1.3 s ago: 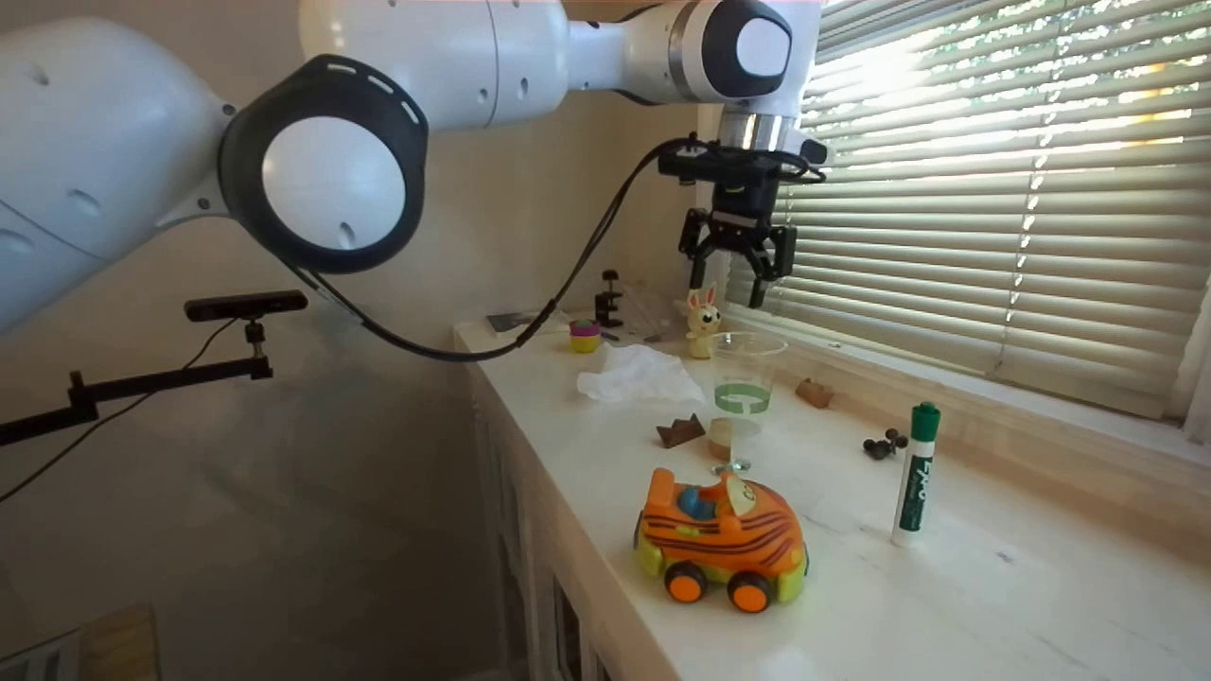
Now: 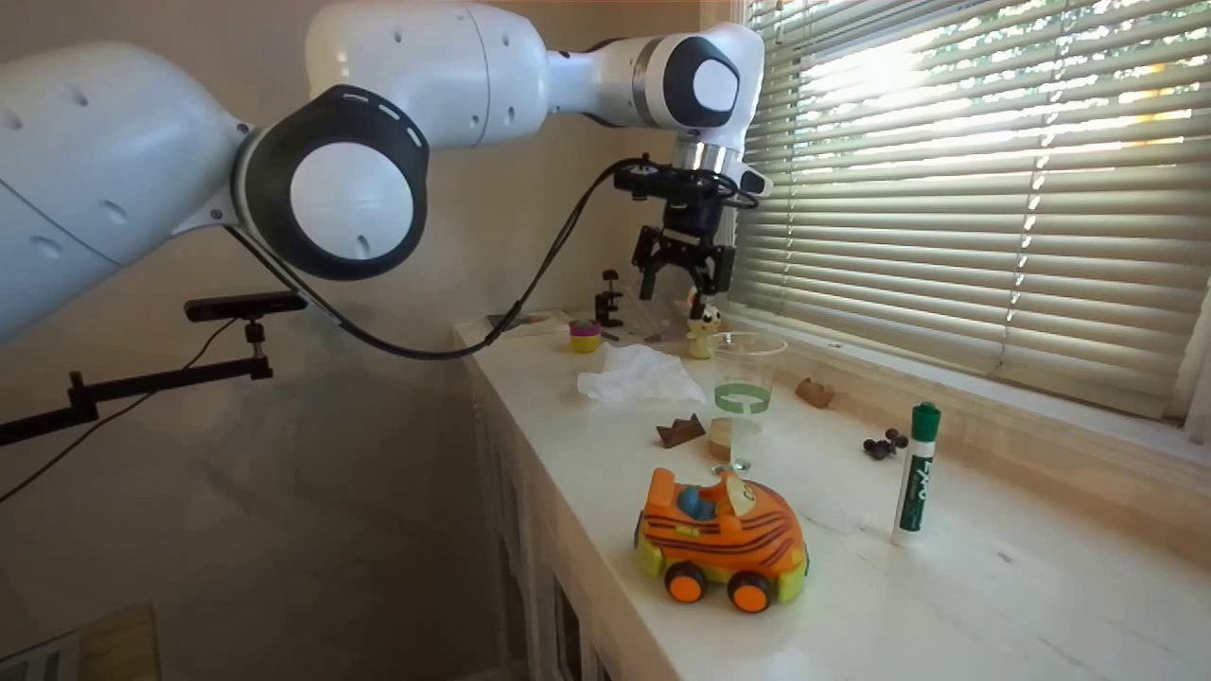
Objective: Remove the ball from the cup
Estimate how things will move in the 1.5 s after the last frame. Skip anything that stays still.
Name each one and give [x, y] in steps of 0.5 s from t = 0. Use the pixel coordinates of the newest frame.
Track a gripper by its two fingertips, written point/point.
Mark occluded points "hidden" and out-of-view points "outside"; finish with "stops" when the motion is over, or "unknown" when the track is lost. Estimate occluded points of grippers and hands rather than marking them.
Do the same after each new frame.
gripper: [693, 319]/[647, 301] [685, 316]/[642, 296] [669, 307]/[638, 286] [666, 303]/[637, 283]

